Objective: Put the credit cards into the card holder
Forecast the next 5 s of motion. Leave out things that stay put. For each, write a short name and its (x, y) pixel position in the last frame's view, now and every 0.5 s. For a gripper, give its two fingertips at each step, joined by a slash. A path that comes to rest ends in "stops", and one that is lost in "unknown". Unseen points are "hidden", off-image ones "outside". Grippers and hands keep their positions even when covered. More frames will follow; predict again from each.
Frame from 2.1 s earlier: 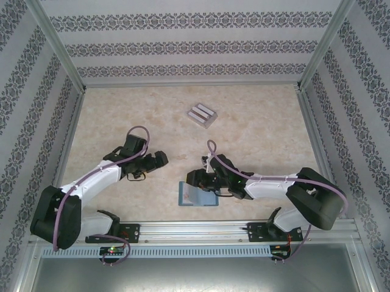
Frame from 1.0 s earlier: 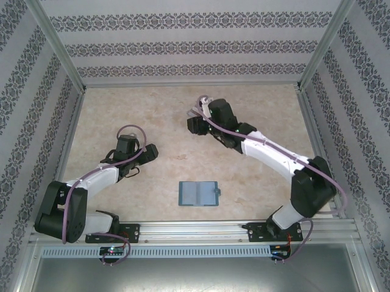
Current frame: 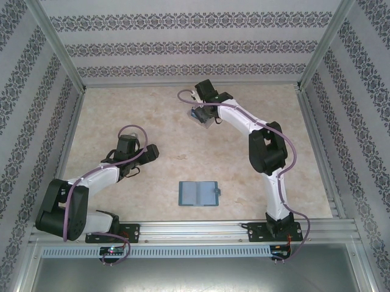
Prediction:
blue credit card: (198, 116) (198, 116) (200, 114) (200, 114) hidden hidden (201, 163) (201, 181) (202, 192) (204, 193) (200, 193)
robot's left gripper: (137, 157)/(155, 151) (138, 158)/(156, 152) (139, 158)/(156, 152) (139, 159)/(157, 152) (141, 158)/(159, 152) (142, 158)/(159, 152) (146, 157)/(163, 153) (156, 170)/(171, 170) (169, 187)/(179, 189) (174, 187)/(180, 188) (175, 187)/(180, 187)
robot's right gripper: (203, 115)/(213, 107) (202, 118)/(212, 110) (204, 116)/(212, 109) (205, 115)/(211, 109) (206, 113)/(208, 111) (204, 111)/(205, 110) (206, 153)/(206, 153) (206, 191)/(206, 191) (208, 191)/(208, 191) (209, 195)/(209, 195) (205, 196)/(206, 196)

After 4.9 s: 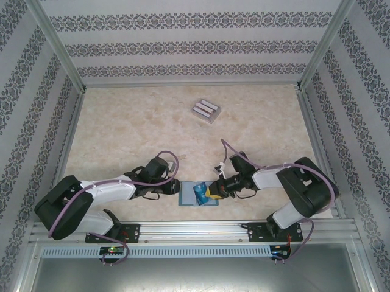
blue credit card: (201, 193) (197, 191) (195, 192) (194, 192) (191, 192) (190, 192) (189, 193) (186, 192) stops
robot's left gripper: (175, 187)/(180, 188) (176, 187)/(179, 187) (178, 187)/(180, 187) (179, 187)/(180, 187) (180, 187)/(180, 187) (180, 187)/(180, 187) (178, 188)/(180, 188) (176, 189)/(177, 189) (170, 194)/(179, 193) (173, 196)/(185, 194) (182, 192)/(191, 190)
robot's right gripper: (206, 195)/(207, 196) (202, 192)/(202, 193) (192, 194)/(197, 197) (200, 197)/(202, 198) (190, 194)/(193, 195) (191, 193)/(197, 194) (193, 195)/(197, 196) (187, 195)/(192, 195) (205, 191)/(215, 190) (209, 194)/(217, 195) (207, 193)/(211, 194)

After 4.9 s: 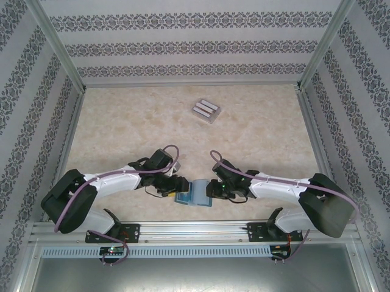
robot's left gripper: (179, 194)/(189, 191) (184, 186)/(194, 183) (190, 186)/(198, 184) (190, 187)/(194, 186) (183, 181)/(188, 180) (179, 185)/(185, 184) (181, 187)/(187, 186) (181, 187)/(187, 186) (182, 187)/(187, 186) (185, 186)/(189, 185) (186, 186)/(190, 185)
robot's right gripper: (208, 193)/(212, 194) (200, 191)/(206, 193) (200, 185)/(208, 187) (203, 187)/(212, 187) (197, 192)/(206, 191) (209, 185)/(218, 185) (208, 183)/(215, 184) (198, 179)/(206, 180) (199, 180)/(207, 181) stops

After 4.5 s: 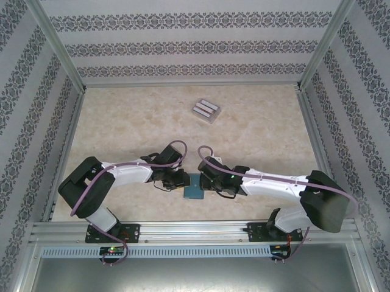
robot's left gripper: (185, 186)/(189, 185) (187, 186)/(190, 185) (187, 186)/(190, 185) (188, 186)/(191, 185) (188, 186)/(191, 185) (188, 186)/(191, 185) (189, 186)/(191, 185) (189, 186)/(191, 185) (189, 186)/(191, 185) (185, 183)/(189, 181) (151, 139)/(171, 133)
robot's right gripper: (203, 181)/(205, 181) (199, 182)/(209, 182) (205, 180)/(209, 180) (207, 180)/(209, 180) (208, 181)/(208, 181) (198, 182)/(198, 182) (198, 182)/(199, 182) (198, 182)/(199, 182) (198, 183)/(199, 183) (198, 180)/(204, 180) (213, 140)/(236, 138)

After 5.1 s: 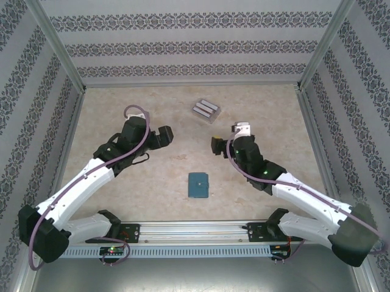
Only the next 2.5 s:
robot's left gripper: (148, 137)/(169, 132) (117, 134)/(140, 131) (114, 143)/(135, 144) (119, 132)/(139, 134) (114, 140)/(135, 140) (116, 137)/(136, 137)
robot's right gripper: (216, 137)/(239, 136) (242, 137)/(266, 135) (250, 140)/(272, 139) (255, 133)/(276, 134) stops

